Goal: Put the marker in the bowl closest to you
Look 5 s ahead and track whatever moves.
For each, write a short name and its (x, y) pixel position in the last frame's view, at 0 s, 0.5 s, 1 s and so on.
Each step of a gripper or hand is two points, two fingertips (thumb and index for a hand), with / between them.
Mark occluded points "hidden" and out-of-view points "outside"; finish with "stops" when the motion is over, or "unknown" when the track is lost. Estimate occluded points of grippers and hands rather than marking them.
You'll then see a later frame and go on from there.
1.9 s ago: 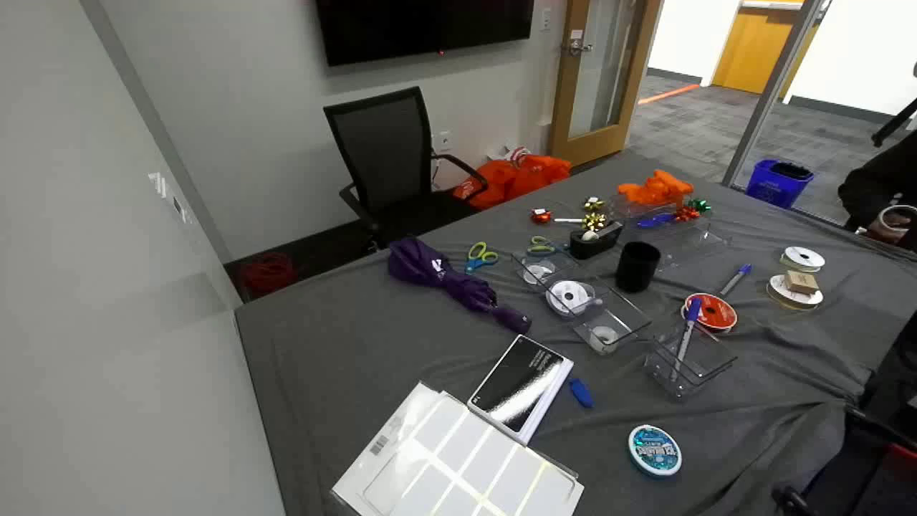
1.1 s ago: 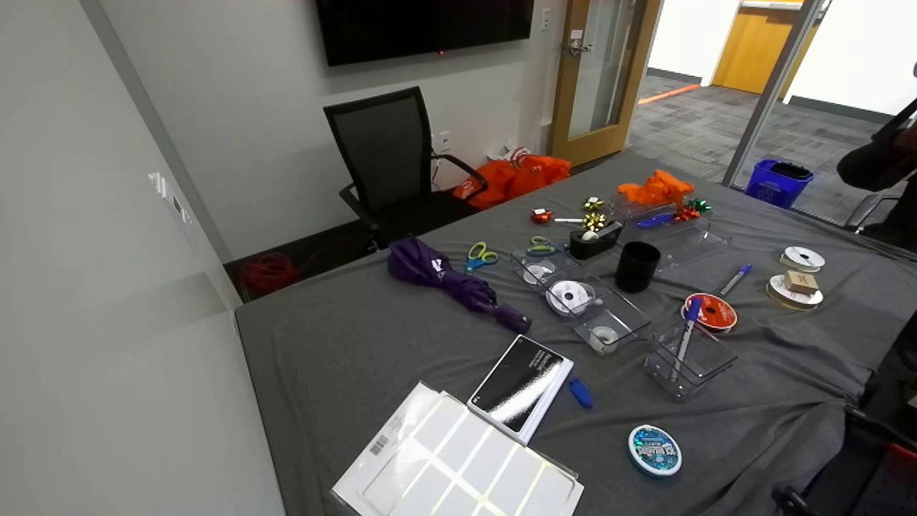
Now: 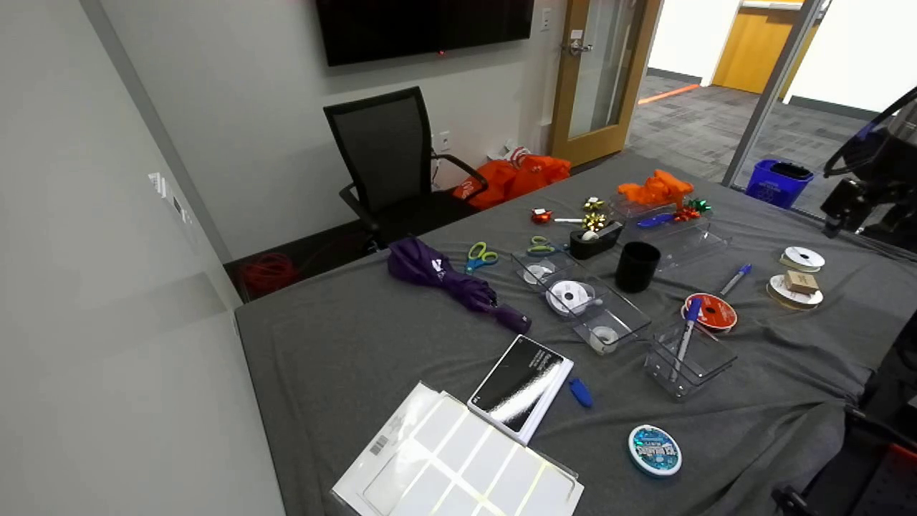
human hand: outside outside outside (888, 155)/(906, 168) (898, 165)/(911, 177) (911, 178)/(916, 188) (914, 184)/(916, 192) (914, 185)/(916, 193) outside outside outside
gripper: (884, 225)/(833, 233) (841, 211)/(789, 210) (833, 212)/(782, 209) (796, 225)/(751, 212) (772, 239)/(729, 226) (766, 263)/(725, 252) (765, 270)/(725, 258) (758, 276)/(728, 267) (747, 271)/(734, 267) (758, 270)/(726, 260) (765, 270)/(726, 258)

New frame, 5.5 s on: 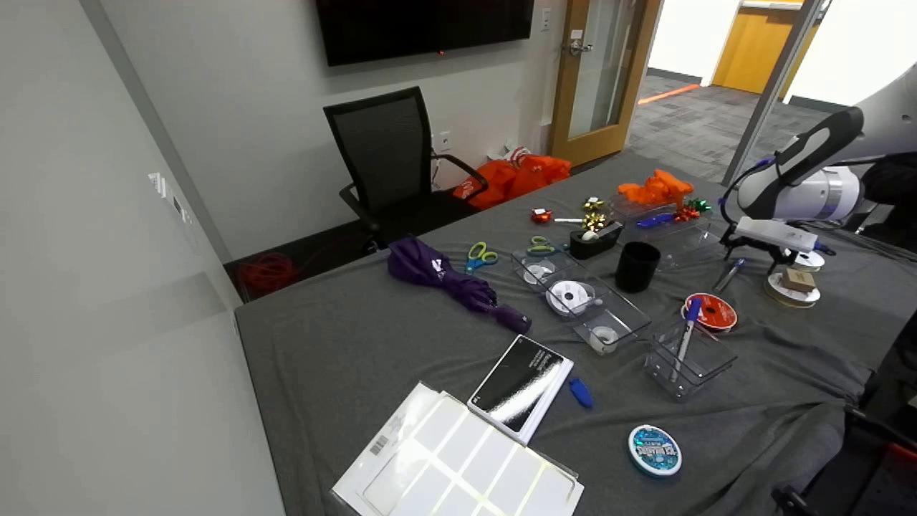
grey marker with blue cap: (729, 275) (729, 275) (731, 275) (738, 278) (742, 280) (743, 276) (756, 260) (769, 244) (770, 233) (747, 224) (724, 213)
gripper: (769, 270)/(730, 258) (773, 270)/(733, 258) (766, 269)/(738, 261) (753, 266)/(746, 264) (752, 264)/(744, 261) (753, 270)/(742, 266) (751, 269)/(743, 267) (765, 244)/(757, 242) (781, 222)/(772, 219) (741, 206)/(732, 204) (724, 190)/(716, 186)

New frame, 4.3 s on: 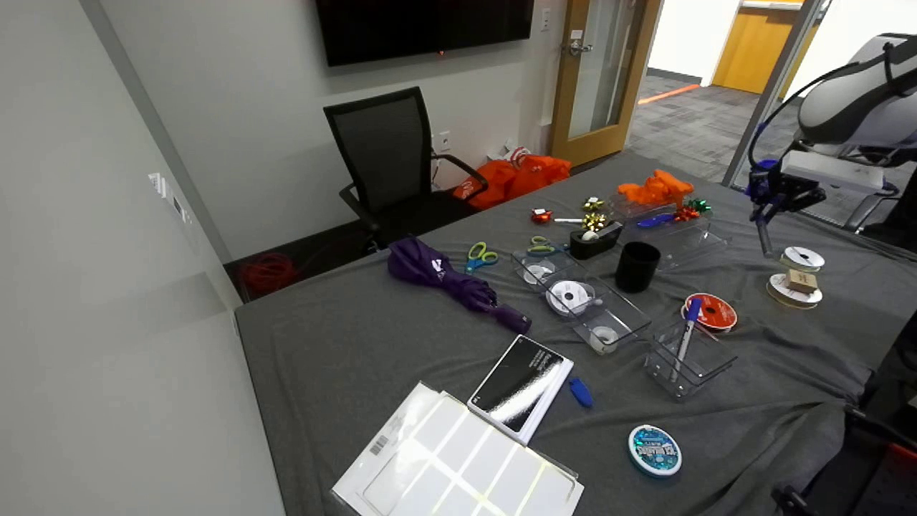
grey marker with blue cap: (762, 232) (730, 215) (724, 213) (708, 238) (703, 249) (701, 257) (699, 264) (708, 302) (716, 341) (744, 345) (792, 353)
grey marker with blue cap: (685, 338) (685, 338) (685, 338) (685, 338) (685, 338) (685, 338) (685, 338) (686, 347) (688, 355) stops
gripper: (765, 220)/(756, 218) (724, 192)/(716, 189) (724, 190)/(716, 187) (701, 211)/(694, 209) (690, 214)/(683, 214) (691, 224)/(684, 226) (683, 226)/(676, 228) (684, 257)/(678, 259) (686, 306)/(679, 308) (698, 318)/(690, 320) (747, 329)/(741, 332)

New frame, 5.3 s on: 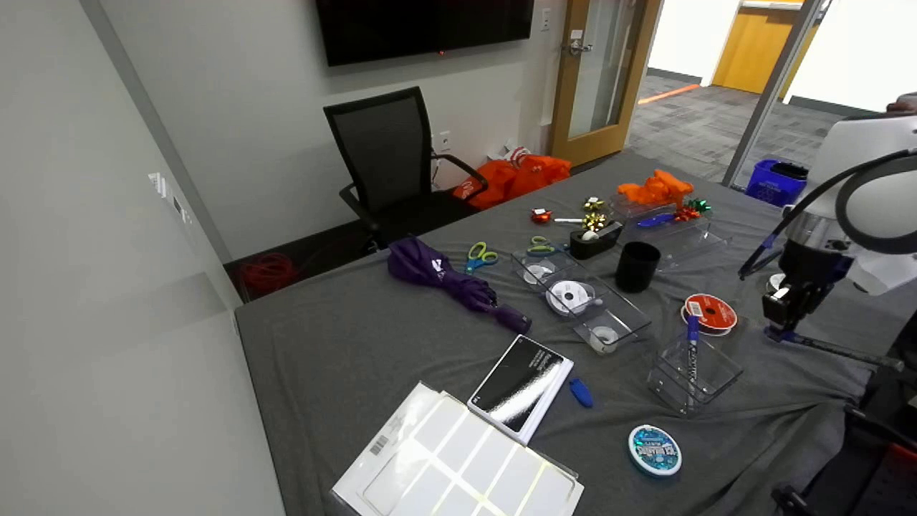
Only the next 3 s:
grey marker with blue cap: (832, 350) (804, 342) (761, 350) (735, 356) (719, 360) (694, 359) (722, 363)
grey marker with blue cap: (692, 360) (692, 360) (692, 360) (680, 355) (669, 350) (672, 349) (695, 363)
human hand: outside outside outside outside (903, 163)/(891, 181) (914, 165)/(913, 179) outside
gripper: (781, 332)/(774, 335) (752, 327)/(743, 328) (723, 337)/(713, 338) (705, 345)/(695, 346) (687, 350)/(679, 351) (701, 348)/(678, 354) (731, 339)/(698, 355)

